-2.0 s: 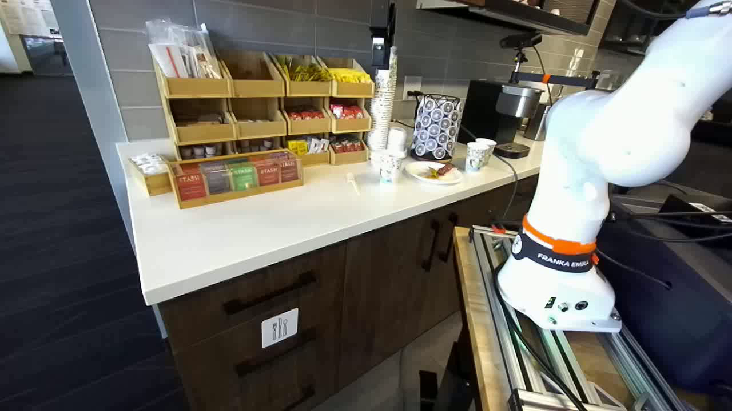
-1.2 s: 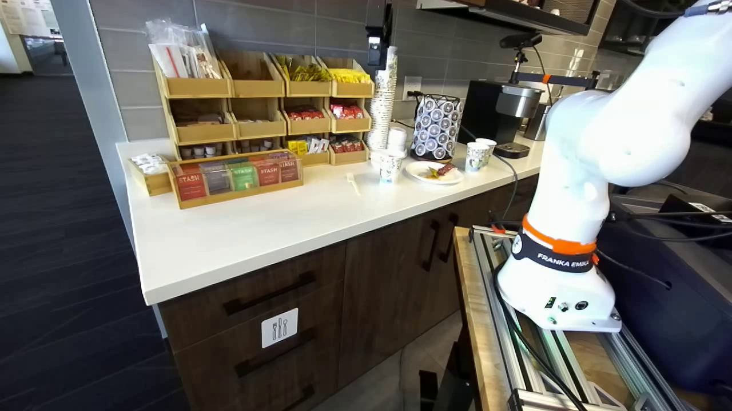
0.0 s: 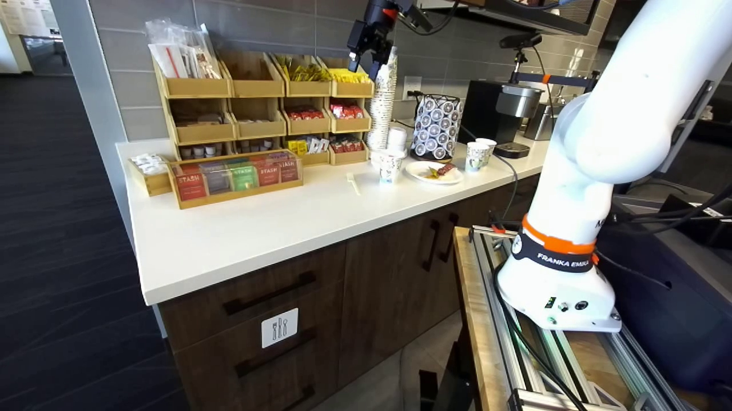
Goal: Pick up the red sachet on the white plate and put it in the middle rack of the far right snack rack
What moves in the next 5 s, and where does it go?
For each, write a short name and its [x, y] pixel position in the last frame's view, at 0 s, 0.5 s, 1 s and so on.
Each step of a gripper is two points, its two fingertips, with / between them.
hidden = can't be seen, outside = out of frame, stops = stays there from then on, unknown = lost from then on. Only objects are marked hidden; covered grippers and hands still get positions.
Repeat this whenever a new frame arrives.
gripper: [372, 79]/[354, 72] [403, 90]/[383, 86] [427, 106]/[406, 108] [432, 112]/[411, 117] [428, 109]/[408, 115] [440, 119]/[420, 127] [453, 128]/[433, 141] [452, 139]/[436, 153] [450, 140]/[434, 154] [443, 147]/[427, 159] [436, 151]/[420, 160]

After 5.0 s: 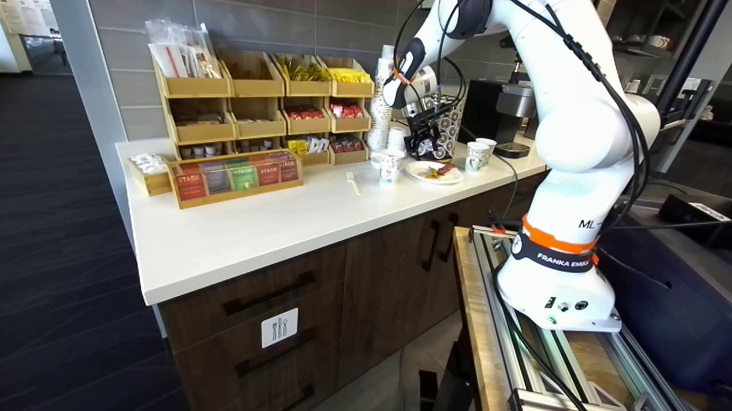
red sachet: [441, 170] [441, 170] [441, 170] [441, 170] [441, 169] [443, 158] [444, 150] [440, 150] [421, 143] [415, 140] [386, 123]
gripper: [436, 151]/[420, 160] [437, 156]/[423, 164] [440, 162]/[428, 169] [441, 165]/[434, 170] [436, 167]/[436, 167] [444, 153]/[444, 153] [455, 145]/[455, 145] [448, 145]/[448, 145] [426, 139]/[426, 139] [420, 135]/[420, 136] [392, 121]/[392, 121]

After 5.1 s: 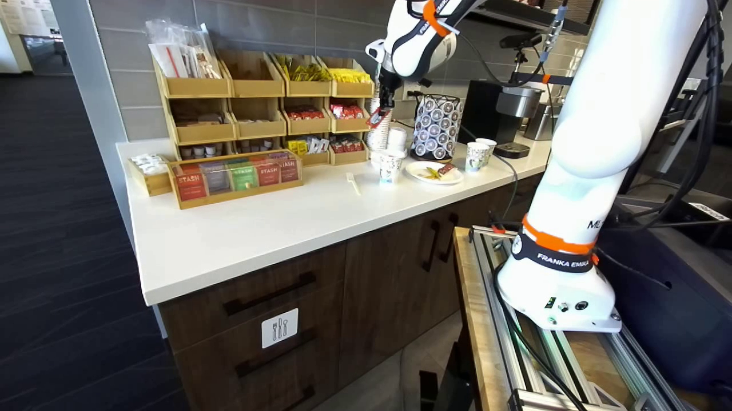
red sachet: [376, 118] [363, 94] [367, 103] [362, 104] [357, 106] [352, 108] [349, 110] [347, 111] stops
gripper: [380, 114]/[380, 114] [368, 87]/[368, 87] [372, 97]/[372, 97] [368, 102]/[368, 102] [360, 100]/[360, 100] [355, 103]/[355, 103] [353, 105]/[353, 105] [354, 105]/[354, 106] [355, 113]/[355, 113] stops

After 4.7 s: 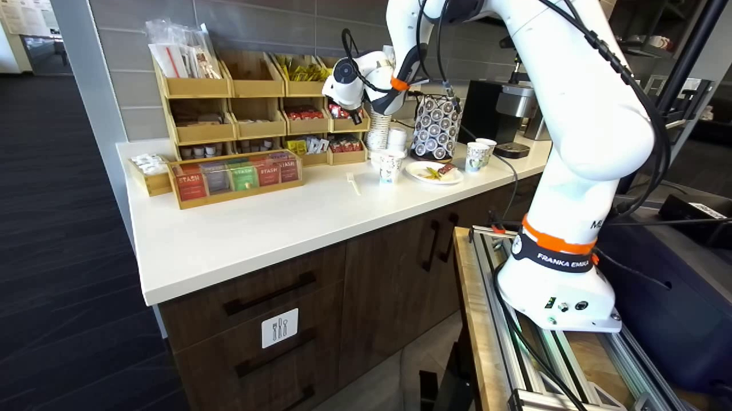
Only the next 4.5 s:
gripper: [352, 112]/[354, 117] [350, 109]/[353, 117] [349, 109]/[351, 114] [349, 108]/[351, 113] [353, 102]/[355, 107] [364, 105]/[365, 108] [387, 133]/[387, 134] [403, 141]/[403, 142] [399, 130]/[400, 130] [414, 78]/[414, 77]

